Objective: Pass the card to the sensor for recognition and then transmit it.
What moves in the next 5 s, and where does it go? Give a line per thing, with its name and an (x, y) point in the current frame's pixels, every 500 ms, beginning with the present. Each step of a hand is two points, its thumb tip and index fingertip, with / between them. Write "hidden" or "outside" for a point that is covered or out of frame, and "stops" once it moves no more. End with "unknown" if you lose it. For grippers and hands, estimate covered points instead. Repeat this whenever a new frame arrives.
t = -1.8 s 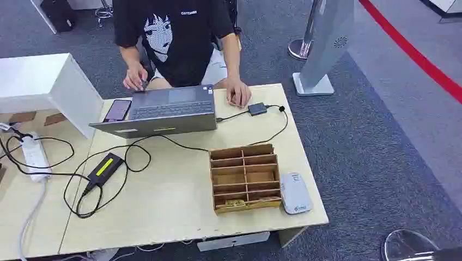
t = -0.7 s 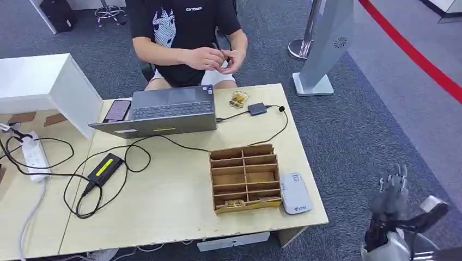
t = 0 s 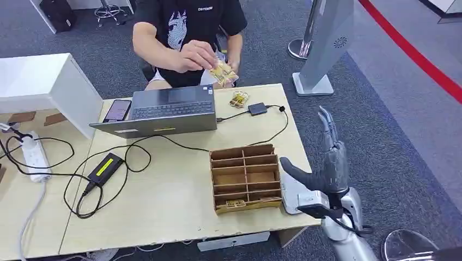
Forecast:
yellow card: (223, 73) (253, 103) (245, 104) (259, 119) (275, 141) (290, 163) (305, 185) (307, 185) (308, 180) (299, 164) (258, 117)
robot hand: (282, 159)/(320, 113) (254, 118)/(261, 74) (249, 107)/(248, 99) (259, 121)/(267, 109) (273, 143)/(279, 132) (288, 165)/(290, 155) (302, 187)/(302, 177) (303, 187)/(302, 179) (304, 183)/(301, 175) (296, 167)/(292, 159) (254, 118)/(253, 105)
human hand on the left: (213, 63)/(217, 64) (240, 93)/(248, 94) (232, 100)/(240, 104) (189, 68)/(197, 67) (183, 69)/(189, 71) (178, 70)/(181, 74) (172, 71)/(173, 78) (133, 89)/(129, 100) (118, 97)/(112, 108) (128, 94)/(125, 102) (181, 79)/(185, 79)
human hand on the right: (224, 73)/(223, 84) (222, 78)/(223, 86) (217, 81)/(220, 88) (214, 81)/(213, 87) (214, 76)/(216, 84) (214, 72)/(220, 80) (214, 67)/(223, 76) (226, 88)/(235, 94) (230, 97)/(240, 102) stops

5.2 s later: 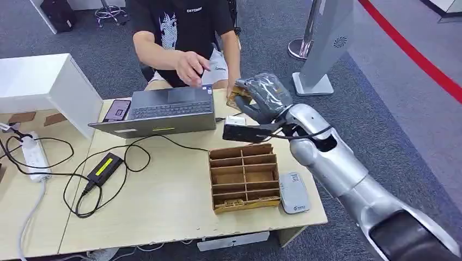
yellow card: (242, 98) (205, 92) hidden hidden hidden hidden hidden hidden hidden hidden hidden
robot hand: (237, 99)/(238, 83) (210, 96)/(198, 82) (237, 115)/(241, 83) (264, 133)/(284, 83) (277, 173)/(301, 128) (270, 208)/(281, 172) (266, 220)/(262, 187) (267, 222)/(258, 190) (269, 222)/(260, 189) (270, 220)/(260, 187) (267, 213)/(259, 182)
human hand on the left: (202, 74)/(209, 69) (196, 86)/(200, 97) (162, 87)/(163, 98) (128, 88)/(125, 100) (116, 91)/(110, 102) (117, 95)/(110, 106) (117, 94)/(112, 104) (117, 92)/(114, 101) stops

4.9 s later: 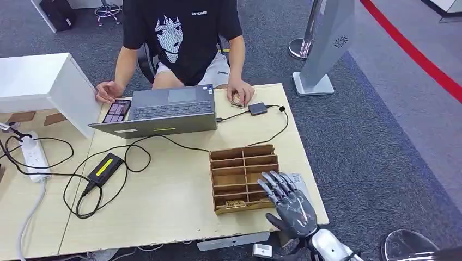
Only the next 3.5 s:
yellow card: (269, 200) (269, 200) hidden hidden hidden hidden (223, 86) (235, 96)
robot hand: (267, 215)/(258, 181) (266, 207)/(260, 185) (267, 201)/(266, 194) (265, 198)/(261, 189) (248, 158)/(244, 148) (232, 119)/(227, 107) (219, 93)/(215, 74) (221, 117)/(228, 73)
human hand on the left: (118, 92)/(114, 101) (117, 92)/(114, 101) (117, 92)/(114, 102) (117, 92)/(114, 102) (151, 87)/(150, 98) (185, 83)/(185, 95) (215, 81)/(217, 94) (231, 92)/(233, 103)

